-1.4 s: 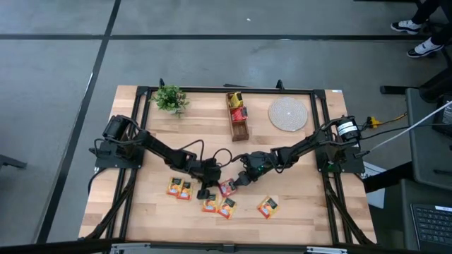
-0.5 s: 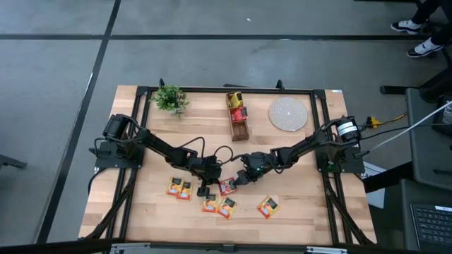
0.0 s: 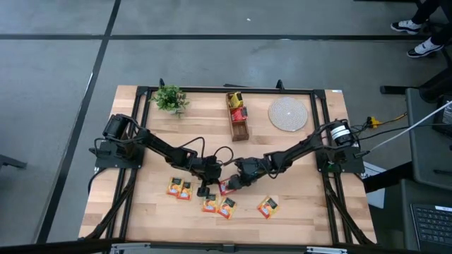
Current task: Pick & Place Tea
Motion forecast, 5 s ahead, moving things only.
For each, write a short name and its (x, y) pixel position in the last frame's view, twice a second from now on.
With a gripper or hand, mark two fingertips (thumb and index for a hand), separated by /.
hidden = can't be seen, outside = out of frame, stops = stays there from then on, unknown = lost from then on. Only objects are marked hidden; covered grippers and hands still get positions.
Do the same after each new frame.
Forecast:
red tea packet: (227, 186) (228, 186) (229, 185) (231, 181) (235, 165) (234, 160) (232, 157) (229, 164) (225, 163) stops
robot's left gripper: (219, 183)/(219, 183) (219, 183)/(219, 183) (220, 182)/(220, 182) (221, 169)/(221, 169) (220, 159)/(220, 160) (222, 155)/(221, 161) (223, 153)/(222, 161) (223, 153)/(222, 161) (222, 158)/(221, 163) stops
robot's right gripper: (228, 189)/(234, 187) (229, 188)/(231, 187) (230, 190)/(231, 190) (233, 182)/(233, 182) (240, 168)/(240, 168) (238, 160)/(238, 160) (236, 160)/(236, 160) (232, 165)/(232, 165) (229, 165)/(229, 165) (227, 161)/(227, 161) (226, 161)/(226, 160)

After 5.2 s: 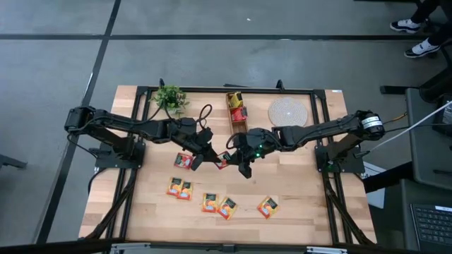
red tea packet: (223, 160) (226, 155) (227, 146) (227, 137) (227, 131) (227, 130) (229, 132) (231, 136) (231, 136) (230, 135) (241, 119)
robot's left gripper: (221, 161)/(221, 161) (222, 159)/(222, 159) (224, 147)/(224, 147) (225, 138)/(225, 138) (224, 131)/(224, 131) (224, 129)/(224, 130) (227, 136)/(227, 137) (228, 135)/(228, 136) (228, 135)/(228, 136) (222, 130)/(223, 135) (212, 111)/(214, 119)
robot's right gripper: (227, 163)/(227, 162) (233, 160)/(233, 151) (239, 148)/(239, 138) (239, 141)/(240, 130) (238, 139)/(238, 128) (235, 139)/(235, 128) (234, 135)/(234, 125) (236, 140)/(236, 131) (235, 138)/(235, 137) (235, 135)/(235, 135) (245, 119)/(245, 119)

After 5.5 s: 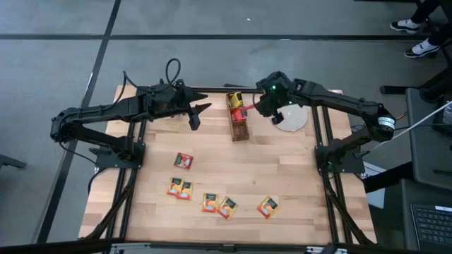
red tea packet: (249, 108) (252, 102) (248, 106) (244, 109) (240, 113) stops
black phone: (328, 250) (310, 234) (301, 232) (292, 230) (282, 229) (284, 231) (285, 233) (286, 235) hidden hidden hidden
human hand: outside (308, 230)/(283, 232) (297, 229)/(274, 231) (287, 227)/(266, 231) (276, 226)/(257, 230) (276, 229)/(261, 234) (276, 232)/(265, 238) (276, 235)/(269, 242) outside outside outside
robot's left gripper: (208, 97)/(211, 104) (207, 96)/(211, 103) (207, 94)/(210, 101) (206, 95)/(210, 102) (206, 95)/(210, 102) (207, 96)/(211, 103) (207, 96)/(211, 103) (207, 96)/(211, 103) (207, 105)/(209, 112) (197, 111)/(199, 117) (187, 122)/(189, 128)
robot's right gripper: (256, 105)/(256, 105) (256, 100)/(256, 100) (250, 108)/(250, 108) (246, 110)/(246, 110) (245, 111)/(245, 111) (243, 111)/(242, 111) (243, 112)/(241, 111) (242, 112)/(240, 110) (232, 134)/(231, 131) (227, 144)/(226, 141) (217, 142)/(217, 139)

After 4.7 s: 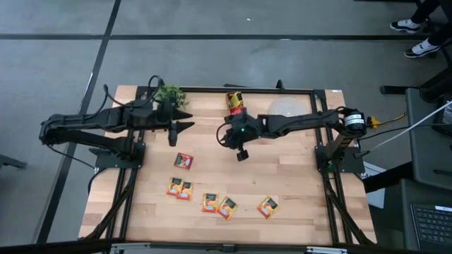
robot's left gripper: (193, 116)/(195, 123) (185, 125)/(187, 132) (181, 148)/(181, 154) (179, 152)/(181, 156) (178, 153)/(178, 153) (181, 153)/(181, 153) (181, 163)/(181, 163) (176, 167)/(176, 167) (177, 164)/(177, 164) stops
robot's right gripper: (222, 144)/(221, 141) (213, 143)/(213, 140) (210, 144)/(210, 141) (208, 151)/(208, 148) (208, 150)/(208, 148) (207, 150)/(208, 148) (208, 150)/(208, 148) (208, 149)/(208, 146) stops

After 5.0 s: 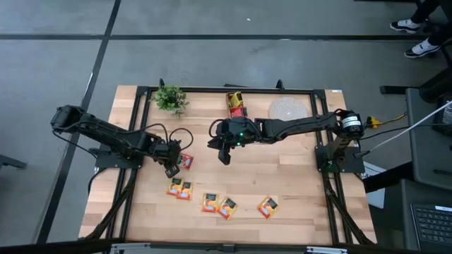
robot's left gripper: (176, 164)/(176, 164) (175, 163)/(175, 163) (178, 164)/(178, 164) (179, 164)/(179, 164) (181, 164)/(181, 164) (182, 164)/(182, 164) (183, 163)/(183, 163) (185, 163)/(185, 163) stops
robot's right gripper: (208, 146)/(209, 143) (208, 146)/(209, 143) (212, 145)/(213, 143) (210, 155)/(212, 153) (204, 158)/(209, 153) (206, 159)/(204, 148) (205, 160)/(202, 150) (203, 161)/(200, 151) (200, 160)/(198, 153) stops

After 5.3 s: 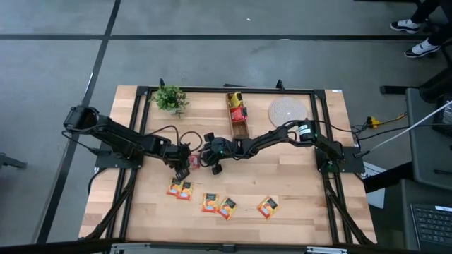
red tea packet: (192, 162) (193, 163) (193, 164) (194, 164) (194, 160) (196, 150) (198, 138) (200, 131) stops
robot's left gripper: (185, 168)/(185, 168) (187, 171)/(187, 171) (187, 171)/(187, 171) (188, 170)/(188, 170) (192, 170)/(192, 170) (194, 160)/(194, 160) (187, 138)/(187, 138) (186, 129)/(189, 130) (191, 126)/(196, 127) (197, 128)/(200, 129) (197, 131)/(199, 131)
robot's right gripper: (200, 157)/(199, 151) (201, 158)/(199, 151) (201, 162)/(198, 156) (200, 160)/(200, 160) (200, 155)/(200, 155) (203, 146)/(203, 146) (207, 135)/(207, 135) (209, 128)/(209, 128) stops

